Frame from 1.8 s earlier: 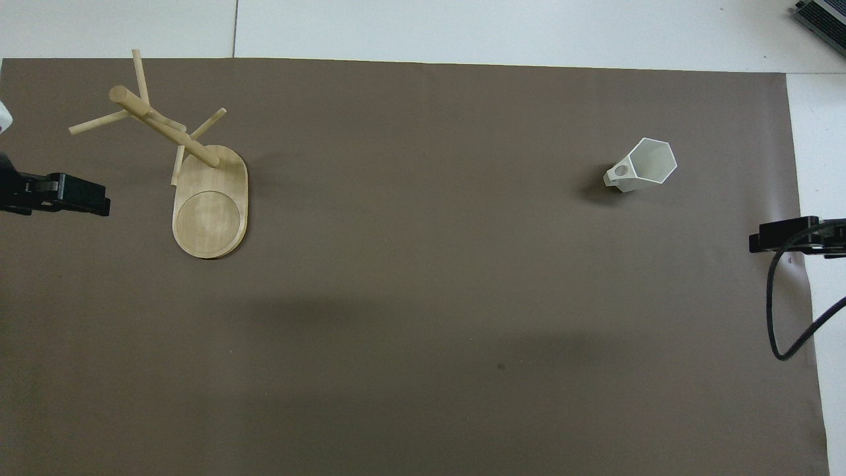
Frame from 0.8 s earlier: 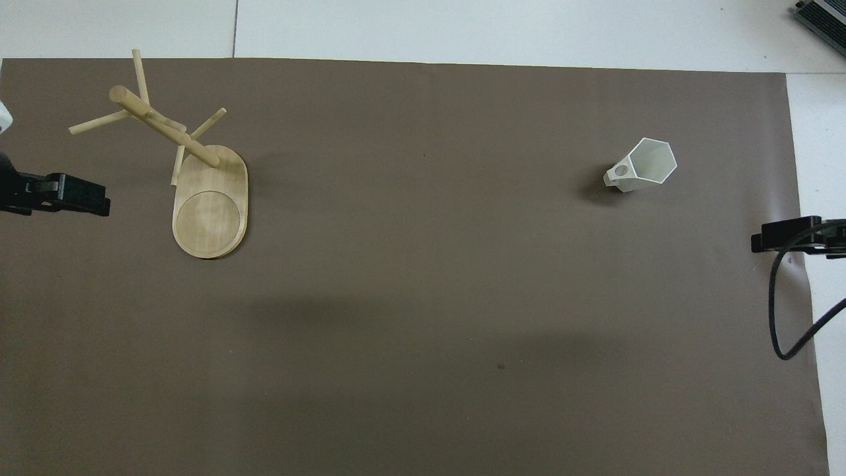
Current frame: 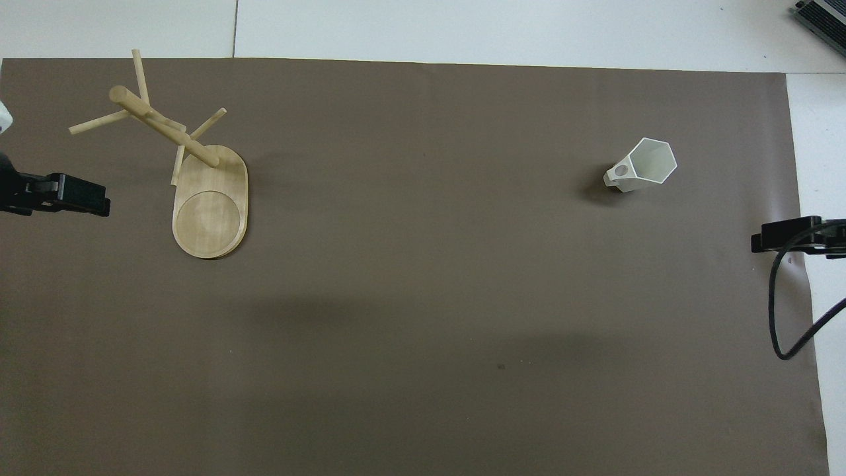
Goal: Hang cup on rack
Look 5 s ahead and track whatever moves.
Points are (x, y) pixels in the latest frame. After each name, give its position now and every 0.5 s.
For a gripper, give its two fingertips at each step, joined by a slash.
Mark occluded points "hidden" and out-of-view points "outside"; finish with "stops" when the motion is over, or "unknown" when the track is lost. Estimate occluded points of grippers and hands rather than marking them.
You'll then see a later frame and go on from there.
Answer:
robot's right gripper: (827, 250)/(757, 244) (827, 250)/(757, 244) (824, 229)/(755, 223) (801, 205)/(736, 199) (768, 187)/(708, 181) (745, 174)/(690, 169) (726, 166)/(674, 164) (722, 156)/(672, 155) (713, 160)/(665, 158) (710, 161)/(662, 159) (695, 159)/(656, 159)

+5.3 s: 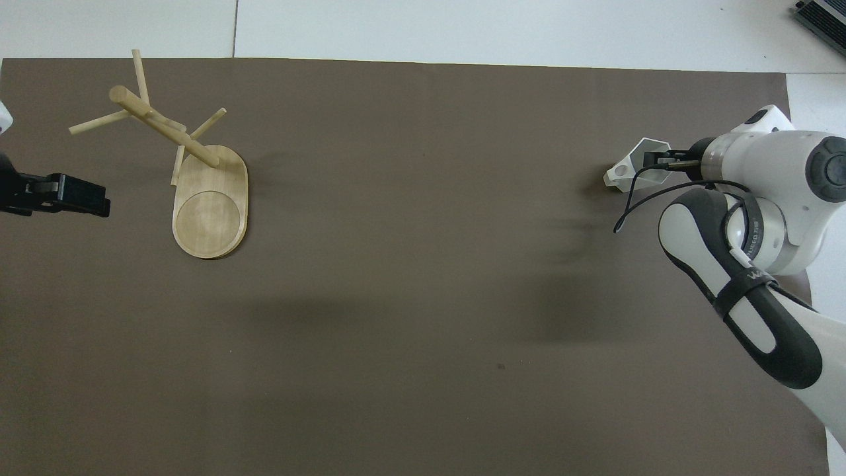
white faceted cup: (641, 165) (641, 165) (641, 158) (641, 159) (650, 157) (662, 164) (683, 182) (703, 197) (711, 213) (717, 233) (701, 250)
robot's left gripper: (101, 207)/(27, 207) (101, 207)/(27, 207) (101, 207)/(27, 207) (101, 207)/(27, 207) (101, 207)/(27, 207) (101, 207)/(27, 207) (101, 207)/(27, 207) (101, 207)/(27, 207) (105, 208)/(32, 207) (110, 214)/(37, 224) (145, 204)/(87, 245)
robot's right gripper: (685, 158)/(650, 158) (676, 158)/(657, 158) (667, 156)/(666, 156) (667, 157)/(666, 157) (678, 154)/(676, 154) (691, 160)/(689, 160) (716, 177)/(714, 177) (740, 190)/(737, 190) (749, 206)/(747, 206) (755, 223)/(752, 223) (738, 240)/(736, 240)

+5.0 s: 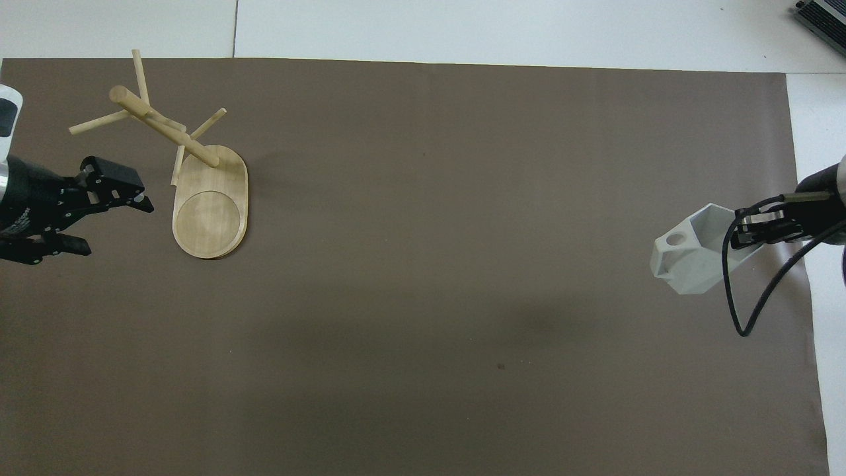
white faceted cup: (701, 250) (627, 241) (569, 207) (497, 184) (417, 196) (385, 215) stops
robot's left gripper: (146, 204)/(88, 245) (201, 224)/(159, 284) (237, 208)/(217, 281) (290, 192)/(284, 267) (323, 159)/(326, 231) (346, 168)/(347, 240) (353, 200)/(349, 269) (354, 208)/(349, 277) (363, 209)/(361, 277) (367, 206)/(366, 275) (367, 204)/(367, 272)
robot's right gripper: (738, 240)/(736, 240) (663, 239)/(661, 238) (615, 213)/(612, 212) (537, 198)/(535, 196) (463, 208)/(461, 207) (431, 226)/(429, 224) stops

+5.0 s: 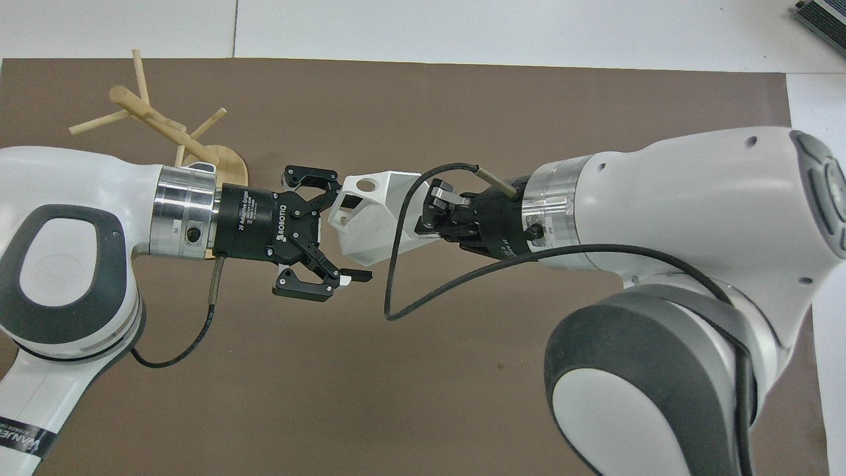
white faceted cup: (382, 218) (382, 215) (375, 207) (362, 205) (335, 211) (284, 187) (252, 166) (228, 150) (217, 143) (212, 139) (207, 140)
robot's left gripper: (367, 204)/(367, 272) (368, 204)/(370, 256) (362, 195)/(366, 246) (350, 196)/(355, 245) (314, 206)/(319, 252) (255, 181)/(272, 220) (221, 169)/(246, 202) (203, 160)/(234, 188) (191, 153)/(225, 178) stops
robot's right gripper: (427, 228)/(424, 226) (427, 225)/(425, 223) (435, 226)/(418, 215) (457, 238)/(404, 203) (457, 238)/(404, 204) (473, 224)/(418, 197) (510, 201)/(454, 189) (563, 184)/(505, 196) (622, 181)/(567, 206) (686, 178)/(629, 209) (751, 183)/(688, 212)

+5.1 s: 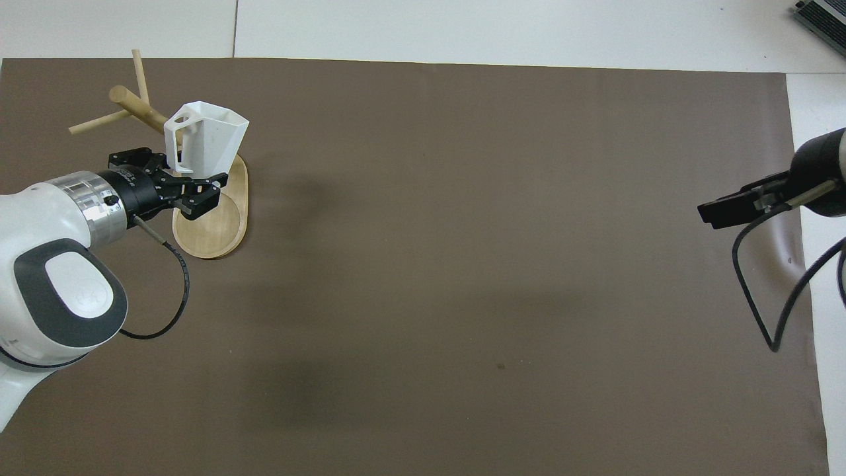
white faceted cup: (206, 140) (198, 141) (188, 129) stops
robot's left gripper: (186, 155)/(222, 175) (179, 158)/(214, 176) (167, 156)/(214, 180) (138, 156)/(187, 180) (123, 170)/(167, 206) (107, 178)/(138, 230) (102, 160)/(107, 222) (113, 167)/(86, 221) (103, 183)/(47, 217) (102, 213)/(33, 230) (84, 218)/(10, 221)
robot's right gripper: (767, 185)/(703, 212) (834, 191)/(760, 217) outside/(798, 223) outside/(794, 227) outside/(792, 239) outside/(810, 228) outside/(817, 209) outside/(815, 203) stops

